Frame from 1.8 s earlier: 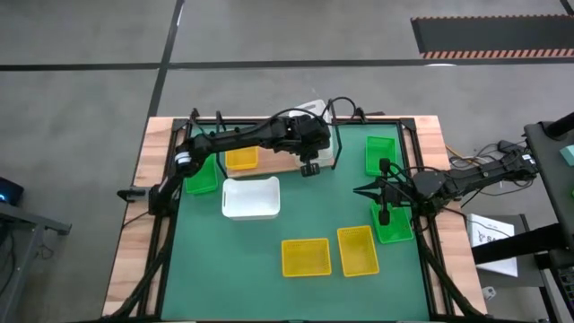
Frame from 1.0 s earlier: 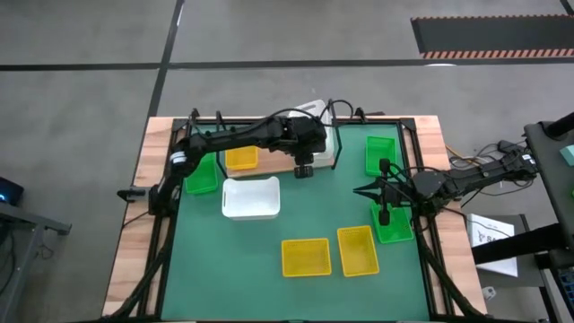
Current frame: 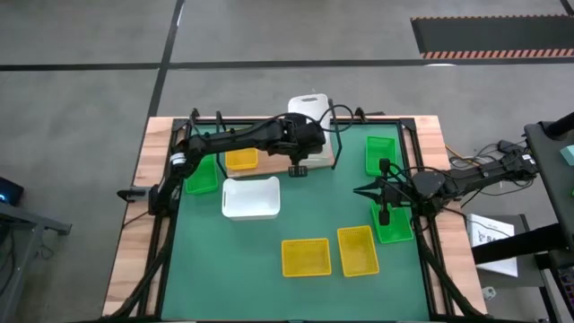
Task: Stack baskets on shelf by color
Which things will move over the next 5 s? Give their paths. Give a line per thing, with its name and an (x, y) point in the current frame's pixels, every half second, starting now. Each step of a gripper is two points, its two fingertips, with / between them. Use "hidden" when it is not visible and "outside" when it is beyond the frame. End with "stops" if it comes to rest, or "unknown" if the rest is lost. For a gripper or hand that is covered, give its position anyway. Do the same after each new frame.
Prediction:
robot's left gripper: (305, 147)/(305, 147) (304, 147)/(304, 147) (307, 144)/(307, 150) (284, 141)/(284, 144) (288, 149)/(288, 149) (299, 148)/(299, 148) (309, 186)/(309, 186) (294, 216)/(294, 216) (266, 186)/(266, 186) (252, 181)/(252, 181) (251, 182)/(251, 182)
robot's right gripper: (353, 191)/(353, 191) (353, 191)/(353, 190) (353, 191)/(353, 190) (353, 191)/(353, 191) (353, 191)/(353, 191) (353, 191)/(353, 191) (353, 187)/(353, 187) (341, 195)/(341, 195) (314, 162)/(314, 162) (286, 119)/(286, 119) (289, 113)/(289, 113)

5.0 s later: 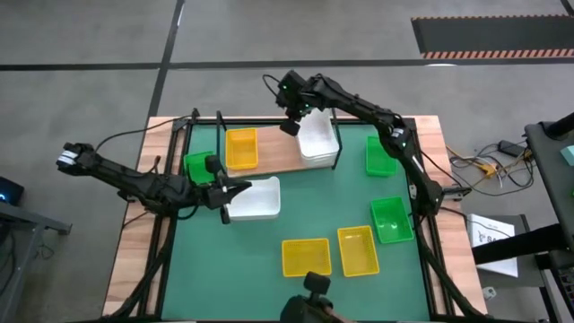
robot's left gripper: (251, 182)/(251, 182) (251, 183)/(251, 183) (251, 183)/(251, 183) (251, 183)/(251, 183) (251, 182)/(251, 183) (253, 182)/(253, 182) (259, 189)/(259, 190) (259, 191)/(259, 192) stops
robot's right gripper: (289, 113)/(289, 113) (292, 111)/(292, 111) (287, 116)/(287, 116) (293, 113)/(293, 112) (290, 113)/(290, 113) (285, 147)/(285, 147) (304, 217)/(303, 217) (323, 240)/(323, 240) (360, 238)/(360, 232) (398, 249)/(398, 238) (398, 245)/(399, 240)

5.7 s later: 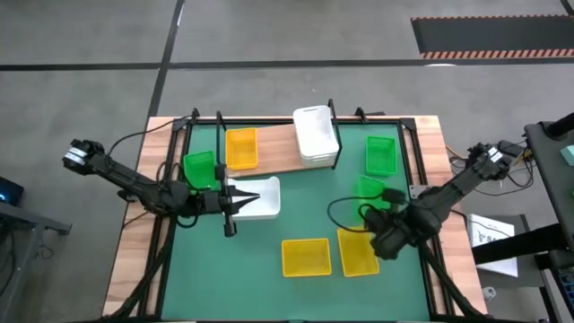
green plastic basket: (373, 200) (321, 183) (287, 165) (275, 147) stops
robot's left gripper: (258, 195)/(258, 195) (253, 201)/(253, 201) (248, 208)/(248, 208) (247, 210)/(247, 211) (247, 210)/(247, 210) (247, 210)/(247, 210) (247, 210)/(247, 211) (250, 213)/(250, 214) (250, 217)/(250, 217) (203, 199)/(203, 199) (204, 191)/(207, 198)
robot's right gripper: (375, 224)/(375, 224) (330, 208)/(330, 208) (287, 183)/(287, 183) (280, 163)/(280, 163) (281, 160)/(281, 160) (279, 162)/(279, 157) (281, 167)/(281, 163) (289, 210)/(289, 207) (306, 247)/(306, 245) (323, 240)/(322, 238) (323, 240)/(323, 238)

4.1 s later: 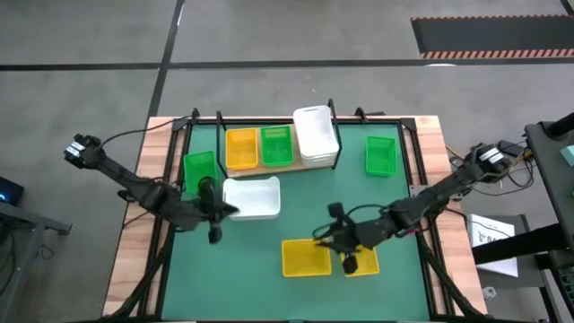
green plastic basket: (200, 172) (200, 172) (200, 172) (200, 172) (200, 172) (200, 196) (229, 220) (269, 198) (278, 150) (280, 141) (280, 143)
robot's left gripper: (240, 210)/(240, 210) (204, 199)/(204, 199) (203, 189)/(207, 198) (204, 182)/(208, 190) (206, 187)/(208, 191) (207, 202)/(207, 202) (220, 240)/(220, 240) (272, 226)/(272, 226) (280, 163)/(280, 163) stops
robot's right gripper: (313, 244)/(313, 241) (322, 241)/(322, 238) (324, 240)/(323, 238) (325, 239)/(325, 237) (326, 239)/(325, 237) (326, 239)/(325, 237) (328, 240)/(327, 237) (338, 232)/(338, 230) (357, 218)/(357, 215) stops

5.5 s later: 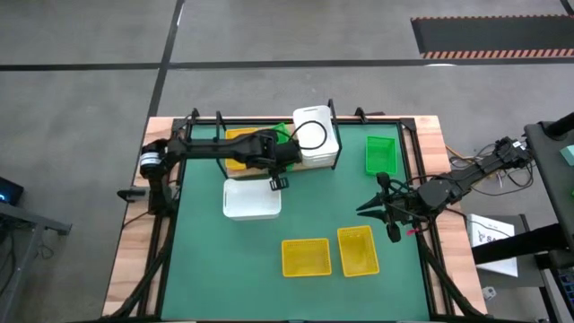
robot's left gripper: (281, 159)/(282, 162) (284, 154)/(285, 160) (280, 159)/(282, 165) (282, 162)/(282, 163) (278, 158)/(278, 158) (281, 162)/(281, 162) (279, 157)/(279, 163) (262, 165)/(262, 168) (261, 165)/(260, 167) (267, 162)/(267, 164) (293, 211)/(294, 214)

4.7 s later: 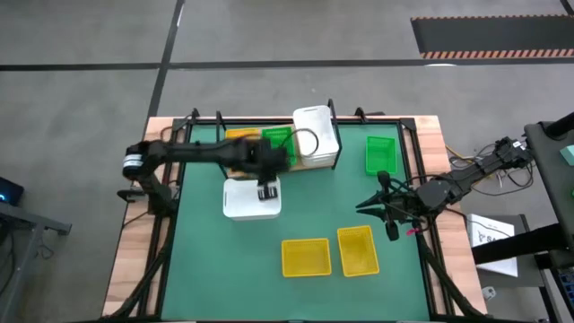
yellow plastic basket: (306, 257) (306, 257) (306, 257) (306, 257) (306, 257) (306, 257) (298, 254) (288, 249) (281, 245) stops
robot's left gripper: (274, 171)/(274, 174) (292, 231)/(293, 234) (286, 242)/(286, 244) (284, 241)/(284, 244) (288, 261)/(287, 264) (305, 267)/(303, 278) (301, 272)/(300, 283) (271, 257)/(270, 261) (285, 264)/(285, 268) (294, 263)/(296, 266) (297, 257)/(300, 261)
robot's right gripper: (356, 211)/(356, 208) (351, 214)/(350, 211) (341, 222)/(339, 214) (333, 245)/(330, 237) (344, 254)/(343, 248) (340, 265)/(334, 254) (345, 264)/(339, 253) (345, 264)/(340, 253) (348, 266)/(343, 255) (346, 249)/(343, 237) (353, 239)/(351, 226)

